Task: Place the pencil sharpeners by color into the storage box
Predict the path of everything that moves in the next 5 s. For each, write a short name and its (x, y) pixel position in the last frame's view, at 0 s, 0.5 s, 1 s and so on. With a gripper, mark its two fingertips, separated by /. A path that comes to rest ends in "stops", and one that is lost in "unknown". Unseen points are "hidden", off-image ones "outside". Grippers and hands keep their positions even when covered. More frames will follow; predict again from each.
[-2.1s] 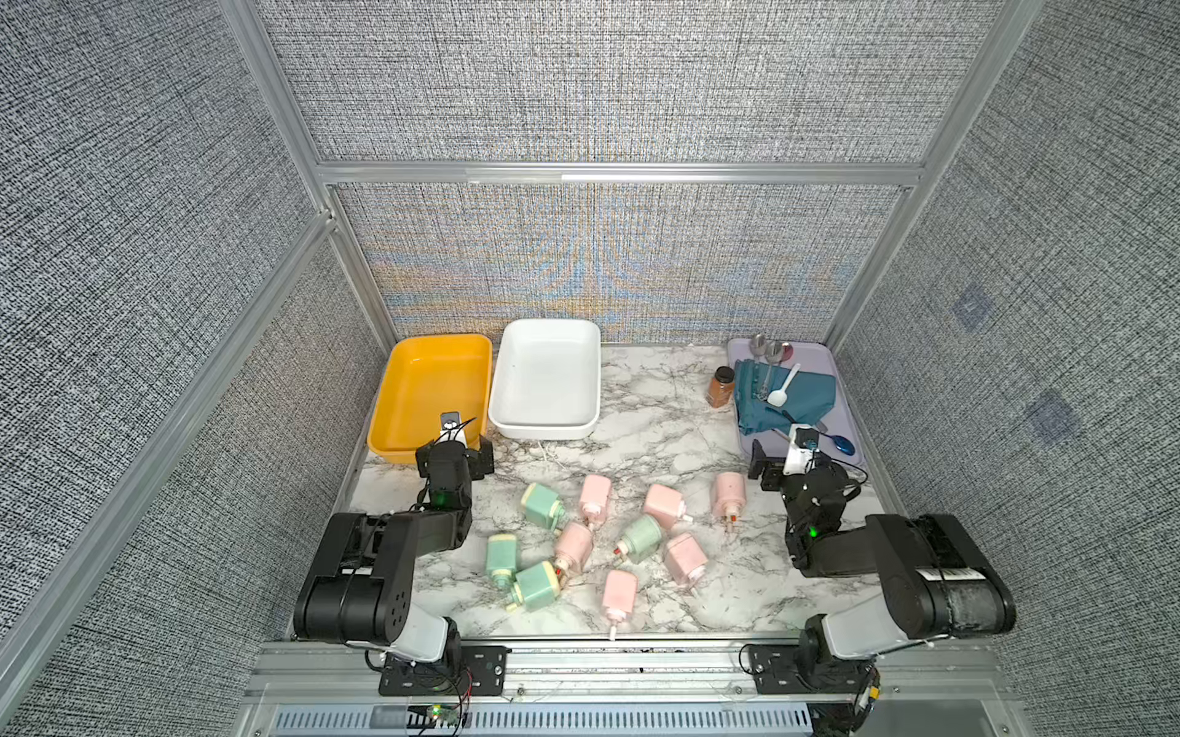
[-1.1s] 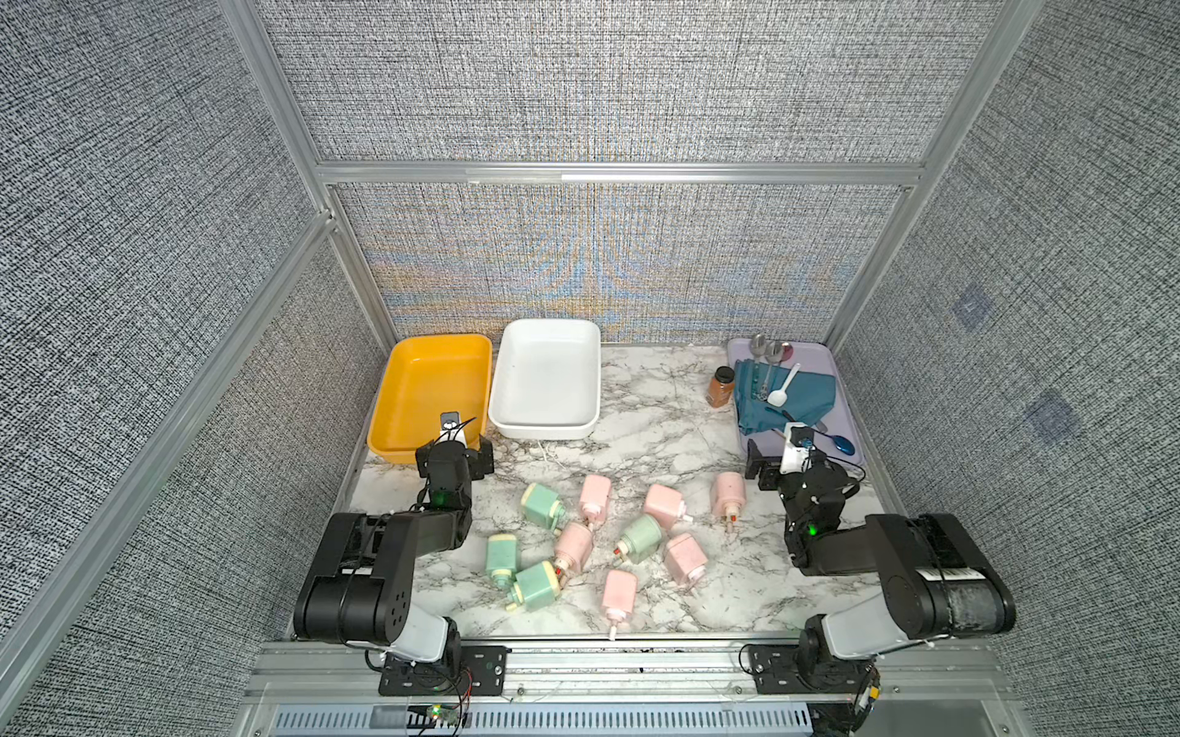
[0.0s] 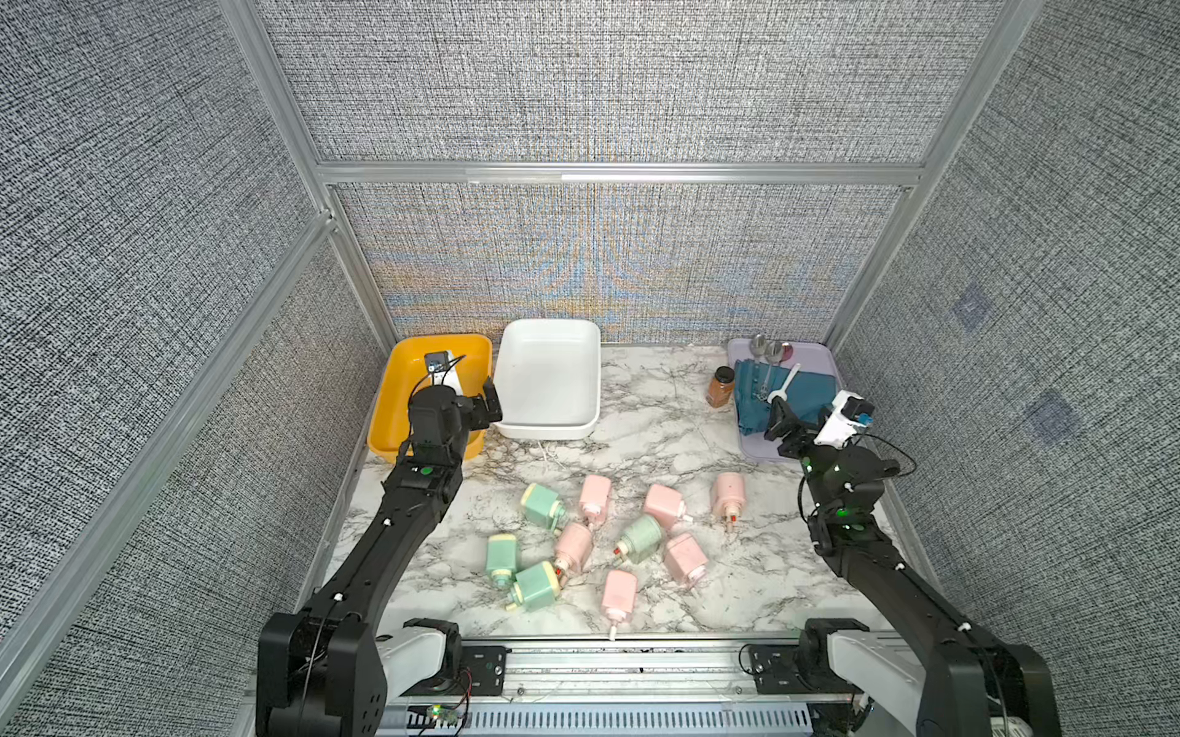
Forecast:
white tray: (546, 378) (546, 378) (546, 378) (547, 377) (549, 376) (549, 376) (549, 376) (549, 368) (565, 370) (580, 389) (590, 411)
robot's left gripper: (438, 390)/(488, 383) (514, 389)/(559, 392) (540, 408)/(569, 438) (544, 421)/(555, 441) (558, 425)/(562, 434) (599, 414)/(605, 423) (552, 419)/(566, 447) (569, 425)/(570, 426) (618, 404)/(622, 406) (652, 416)/(656, 417) (638, 396)/(673, 397)
robot's right gripper: (775, 399)/(820, 409) (769, 387)/(803, 408) (768, 396)/(807, 415) (768, 395)/(809, 413) (772, 393)/(814, 409) (785, 393)/(829, 410) (787, 395)/(832, 411) (786, 394)/(831, 411) (774, 401)/(816, 418) (758, 405)/(797, 421) (749, 405)/(786, 419)

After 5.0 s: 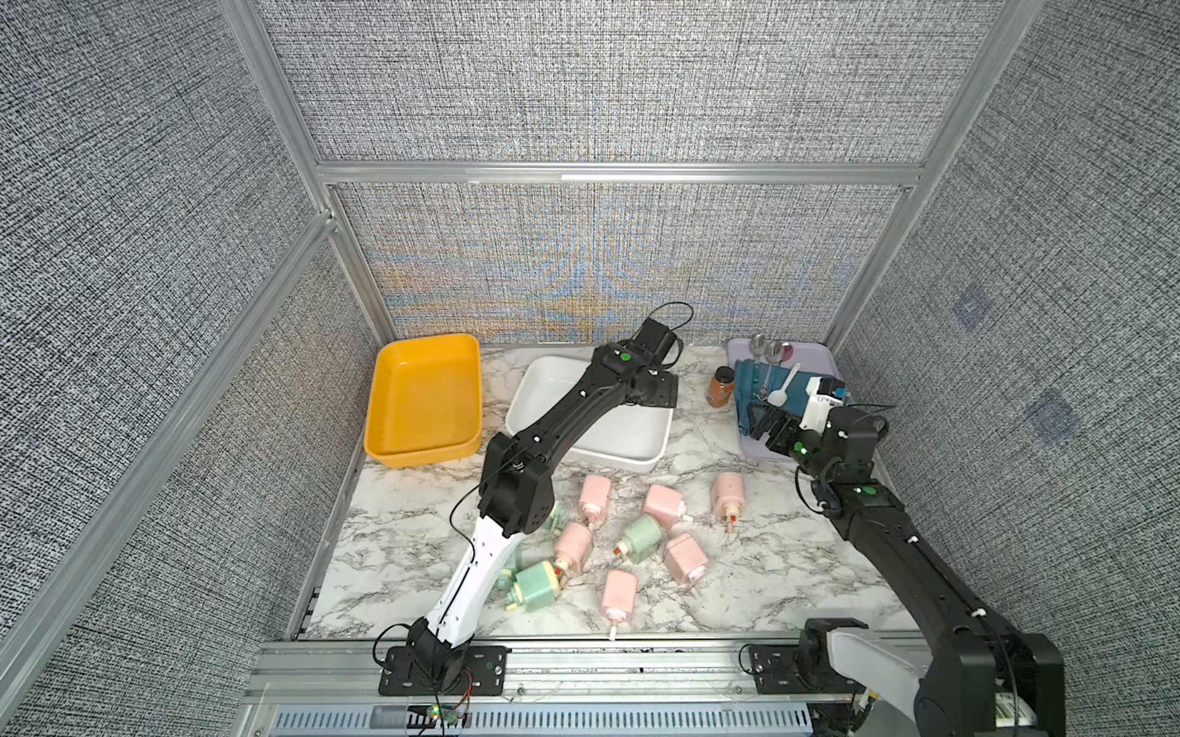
white tray: (590, 411) (590, 411) (590, 411) (590, 411) (591, 410) (598, 408) (621, 411) (639, 413) (644, 414) (645, 416) (648, 427)
robot's left gripper: (638, 396)/(673, 398) (559, 385)/(601, 403) (499, 387)/(536, 397) (507, 391)/(526, 397) (515, 394)/(521, 396) (517, 400)/(521, 401) (542, 405)/(547, 405) (561, 409)/(565, 409) (569, 410)/(574, 410) (567, 410)/(571, 410) (566, 420)/(571, 420)
robot's right gripper: (749, 405)/(786, 419) (727, 409)/(762, 413) (733, 405)/(773, 407) (741, 402)/(782, 406) (743, 400)/(784, 406) (741, 400)/(782, 406) (740, 396)/(780, 408) stops

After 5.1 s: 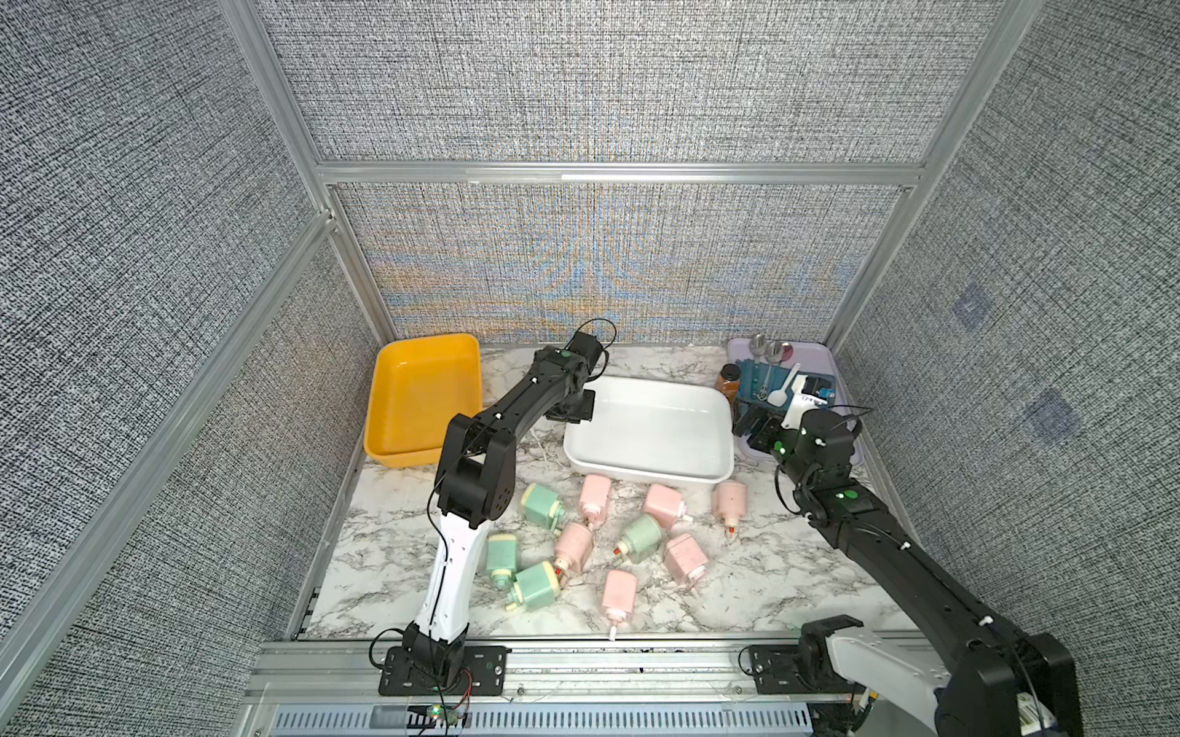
white tray: (649, 429) (656, 426) (664, 424) (672, 426) stops
yellow tray: (424, 396) (424, 396) (424, 396) (424, 396) (424, 396) (424, 396) (424, 396) (424, 396) (413, 394) (427, 414) (442, 433)
robot's left gripper: (568, 419)/(573, 419) (575, 416)/(580, 416) (583, 419)/(587, 420) (589, 422)/(594, 422) (585, 420)/(598, 419) (520, 414)/(564, 414) (459, 436)/(503, 450) (443, 436)/(479, 457) (454, 441)/(465, 446) (491, 425)/(498, 426) (532, 406)/(556, 397)
robot's right gripper: (736, 400)/(776, 414) (735, 402)/(775, 416) (730, 399)/(770, 413) (727, 400)/(767, 413) (724, 398)/(762, 411) (716, 397)/(753, 407) (699, 387)/(734, 388) (698, 381)/(733, 383) (700, 382)/(736, 384) stops

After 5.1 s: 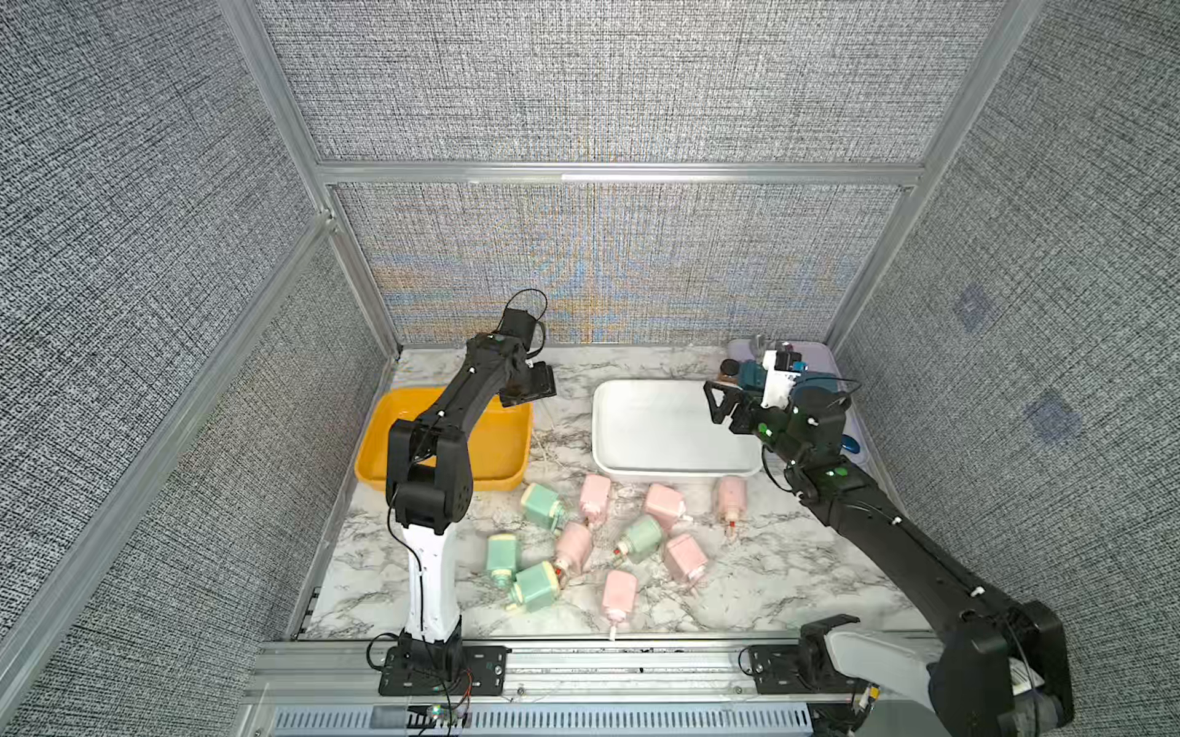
yellow tray: (444, 437) (443, 437) (465, 425) (480, 419) (490, 419) (500, 421) stops
robot's left gripper: (525, 401)/(553, 393) (519, 449)/(540, 450) (542, 435)/(550, 435) (561, 430)/(573, 429) (562, 425)/(600, 416) (580, 426)/(618, 417) (587, 432)/(625, 418) (588, 432)/(626, 415) (578, 417)/(619, 408) (571, 411)/(613, 410) (569, 414)/(610, 419)
robot's right gripper: (706, 384)/(743, 388) (704, 387)/(742, 391) (703, 389)/(741, 393) (704, 386)/(743, 391) (705, 388)/(743, 393) (706, 388)/(745, 392) (705, 389)/(744, 393) (705, 393)/(744, 397) (721, 432)/(765, 440) (717, 485)/(758, 495) (714, 492)/(749, 500)

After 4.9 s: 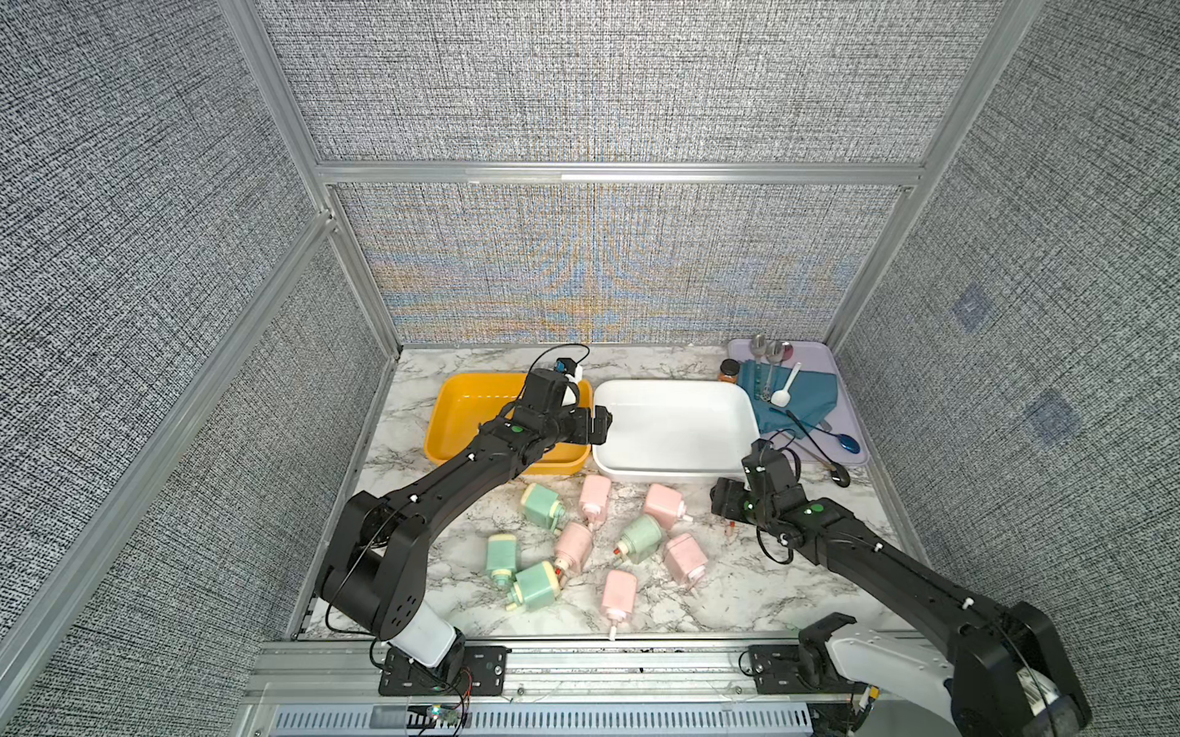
pink pencil sharpener: (730, 501) (730, 501) (726, 475) (721, 449) (724, 424) (730, 414) stops
robot's left gripper: (570, 415)/(611, 418) (567, 411)/(609, 416) (574, 406)/(615, 420) (589, 382)/(628, 403) (574, 404)/(616, 412) (572, 400)/(613, 401) (570, 402)/(611, 401) (566, 408)/(607, 406) (563, 413)/(604, 410) stops
robot's right gripper: (712, 493)/(748, 501) (715, 495)/(749, 503) (723, 493)/(749, 499) (711, 456)/(738, 454) (712, 417)/(738, 415) (718, 405)/(744, 404) stops

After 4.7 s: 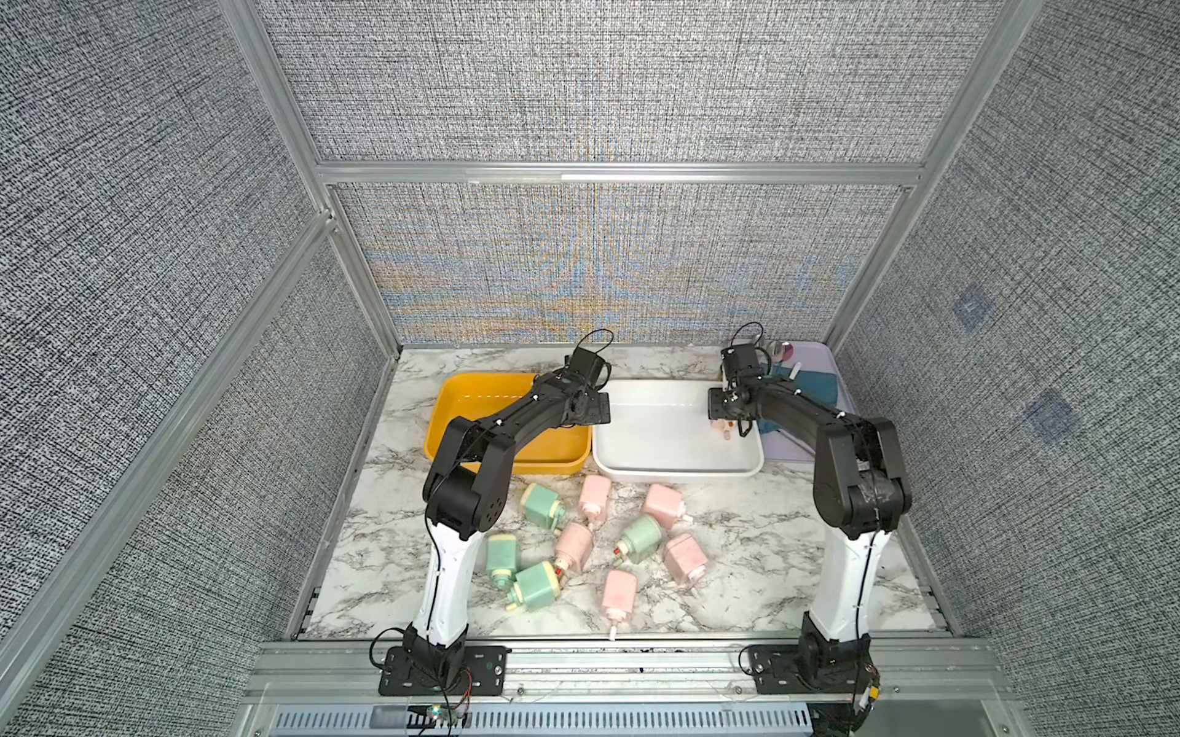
robot's left gripper: (560, 415)/(600, 412) (564, 417)/(604, 413) (570, 414)/(610, 409) (572, 410)/(614, 411) (572, 426)/(612, 440) (578, 428)/(616, 448) stops
robot's right gripper: (714, 408)/(739, 408) (709, 405)/(739, 405) (711, 400)/(745, 399) (695, 416)/(738, 408) (672, 456)/(707, 439) (651, 509)/(677, 491) (647, 509)/(674, 488) (647, 507)/(674, 486) stops

